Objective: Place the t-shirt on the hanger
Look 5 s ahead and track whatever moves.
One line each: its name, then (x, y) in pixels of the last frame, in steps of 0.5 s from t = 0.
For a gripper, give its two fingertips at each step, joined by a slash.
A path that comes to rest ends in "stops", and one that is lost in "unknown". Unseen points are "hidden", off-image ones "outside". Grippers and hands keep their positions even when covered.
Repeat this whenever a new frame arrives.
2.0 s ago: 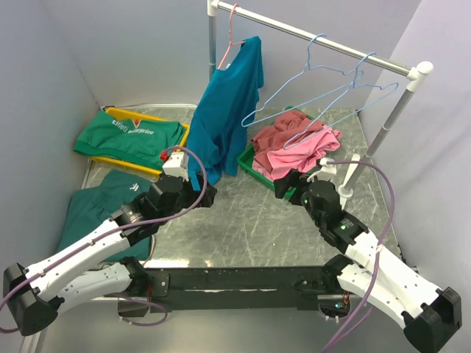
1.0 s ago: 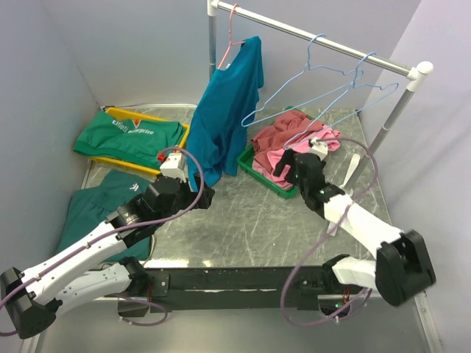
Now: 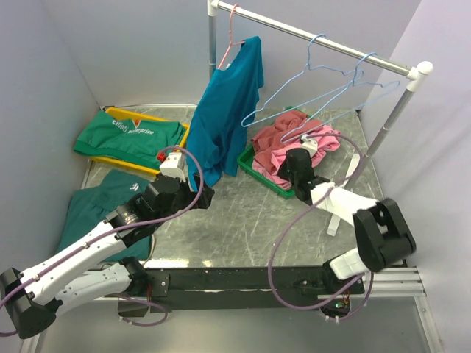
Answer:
pink t-shirt: (298, 154) (299, 156) (297, 157) (292, 161) (286, 161) (274, 156) (283, 144) (294, 124) (283, 145) (271, 168) (248, 197)
second light blue wire hanger: (347, 99) (355, 105) (358, 107) (370, 110) (380, 112) (380, 117) (378, 118) (372, 118) stops
dusty red t-shirt: (285, 137) (285, 137) (284, 138) (283, 139) (283, 143) (284, 151) (277, 154) (280, 153) (279, 156) stops
robot's left gripper: (188, 190)/(212, 191) (191, 189)/(215, 190) (193, 188)/(216, 190) (193, 188)/(216, 189) (193, 184)/(217, 185) (194, 174)/(218, 176) (195, 173)/(219, 175) (196, 173)/(219, 176) (196, 173)/(219, 176) (169, 164)/(195, 160) (152, 162)/(179, 155)
robot's right gripper: (282, 166)/(282, 166) (294, 161)/(294, 161) (280, 165)/(280, 165) (263, 181)/(263, 181) (251, 167)/(251, 167) (255, 137)/(255, 137) (279, 85)/(279, 85) (317, 30)/(317, 30) (319, 18)/(319, 18) (260, 94)/(260, 94) (178, 246)/(193, 234)

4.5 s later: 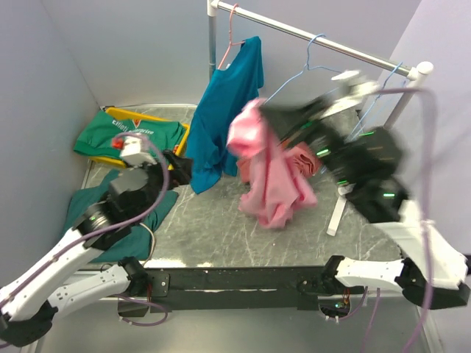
pink t-shirt: (270, 169) (247, 199) (224, 227) (224, 226) (224, 225) (224, 219) (223, 208) (227, 190) (220, 195) (218, 214) (214, 218)
robot's left gripper: (165, 163)/(191, 159) (155, 164)/(182, 158) (191, 201)/(211, 199) (198, 200)/(208, 199) (203, 199)/(203, 199) (201, 195)/(201, 195) (190, 172)/(190, 172) (148, 82)/(148, 82) (162, 98)/(162, 98) (199, 202)/(199, 202) (201, 174)/(211, 176)
robot's right gripper: (249, 105)/(249, 105) (180, 247)/(195, 234) (231, 224)/(248, 221) (241, 220)/(256, 220) (247, 221)/(262, 220) (256, 219)/(262, 219) (255, 192)/(255, 192) (272, 112)/(272, 112) (273, 125)/(273, 125) (263, 217)/(263, 217) (253, 221)/(264, 220)

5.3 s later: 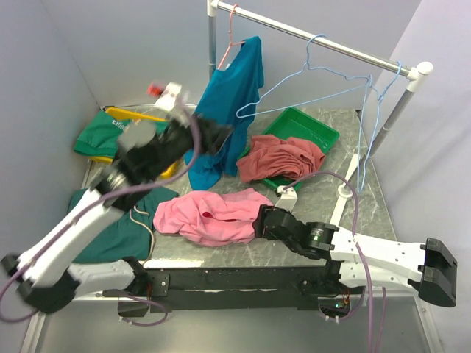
light blue wire hanger: (303, 85) (304, 85) (305, 85) (305, 85) (302, 79) (293, 79) (276, 95) (248, 132) (220, 169) (208, 199) (210, 211)
robot's left gripper: (216, 122)/(231, 128) (254, 84)/(269, 99) (269, 92)/(279, 102) (279, 94)/(285, 101) (286, 99)/(286, 99) (280, 85)/(280, 85) (256, 116)/(256, 116) (209, 159)/(209, 159) (185, 191)/(185, 191) (175, 211)/(175, 211) (176, 222)/(176, 222)
robot's right gripper: (253, 223)/(269, 223) (251, 223)/(268, 223) (249, 225)/(266, 224) (250, 227)/(267, 226) (250, 227)/(267, 226) (250, 228)/(267, 226) (249, 227)/(268, 226) (254, 224)/(272, 223) (256, 223)/(273, 222) (263, 220)/(266, 219) (262, 215)/(264, 215)

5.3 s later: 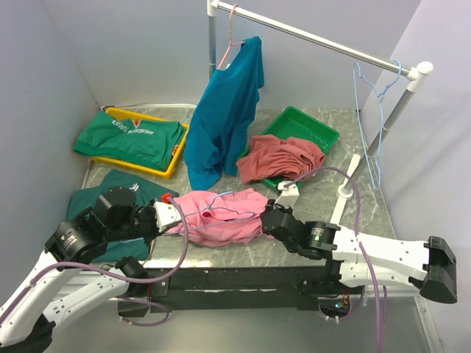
pink t-shirt: (213, 218) (213, 218) (213, 218) (216, 218) (219, 218) (221, 217) (222, 216) (226, 214) (232, 216) stops
light blue wire hanger: (212, 216) (212, 216) (212, 216) (214, 214) (206, 204) (200, 201) (211, 200) (227, 198) (248, 206) (247, 209) (244, 215)
robot's left gripper: (178, 224)/(178, 224) (179, 224)/(179, 224) (179, 222)/(179, 222) (182, 221)/(182, 221) (179, 211)/(179, 211) (170, 208)/(170, 208) (189, 208)/(189, 208) (210, 204)/(210, 204) (234, 212)/(234, 212) (238, 212)/(238, 212) (241, 218)/(241, 219)
robot's right gripper: (261, 214)/(262, 214) (262, 215)/(262, 215) (261, 214)/(261, 214) (260, 212)/(260, 212) (249, 202)/(249, 202) (254, 203)/(254, 203) (236, 181)/(236, 181) (248, 200)/(249, 199) (254, 211)/(266, 207) (251, 191)/(269, 188) (259, 185)/(261, 184)

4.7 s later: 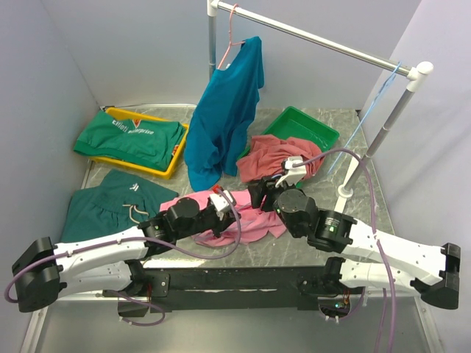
light blue wire hanger: (244, 213) (245, 216) (245, 217) (245, 217) (245, 217) (245, 216) (244, 216) (243, 214) (239, 206) (237, 199) (236, 189)
robot's left gripper: (240, 216)/(240, 216) (240, 211)/(245, 220) (222, 189)/(231, 193) (219, 196)/(228, 198) (223, 201)/(228, 202) (223, 201)/(227, 201) (225, 201)/(232, 202) (223, 201)/(223, 201) (210, 198)/(210, 198) (196, 204)/(196, 204) (188, 202)/(188, 202)
robot's right gripper: (249, 186)/(264, 184) (260, 188)/(260, 188) (261, 189)/(261, 189) (261, 189)/(261, 189) (261, 189)/(261, 189) (260, 189)/(260, 189) (259, 189)/(259, 189) (259, 189)/(259, 189) (256, 180)/(256, 180) (260, 169)/(260, 169) (262, 155)/(262, 155)

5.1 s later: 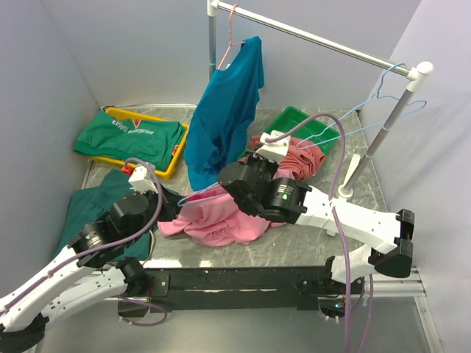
pink t-shirt: (228, 210) (234, 199) (233, 191) (222, 182) (224, 192) (230, 175) (230, 176) (227, 179) (224, 179) (220, 177) (206, 155)
light blue wire hanger: (236, 182) (241, 165) (243, 151) (234, 129) (226, 136) (237, 119) (232, 127) (227, 132) (222, 132) (210, 129) (183, 102)
robot's left gripper: (185, 197)/(185, 197) (178, 196)/(178, 196) (194, 169)/(194, 169) (198, 142)/(198, 142) (192, 136)/(200, 139) (158, 140)/(176, 147) (178, 148)/(196, 159) (197, 163)/(203, 166) (200, 172)/(200, 172) (189, 172)/(190, 172) (166, 153)/(166, 154)
robot's right gripper: (262, 149)/(262, 149) (266, 136)/(266, 136) (249, 129)/(249, 129) (229, 95)/(229, 95) (214, 123)/(214, 123) (230, 89)/(230, 89) (226, 100)/(226, 100) (220, 104)/(220, 104) (217, 109)/(217, 109) (218, 136)/(246, 128) (232, 172)/(255, 167)

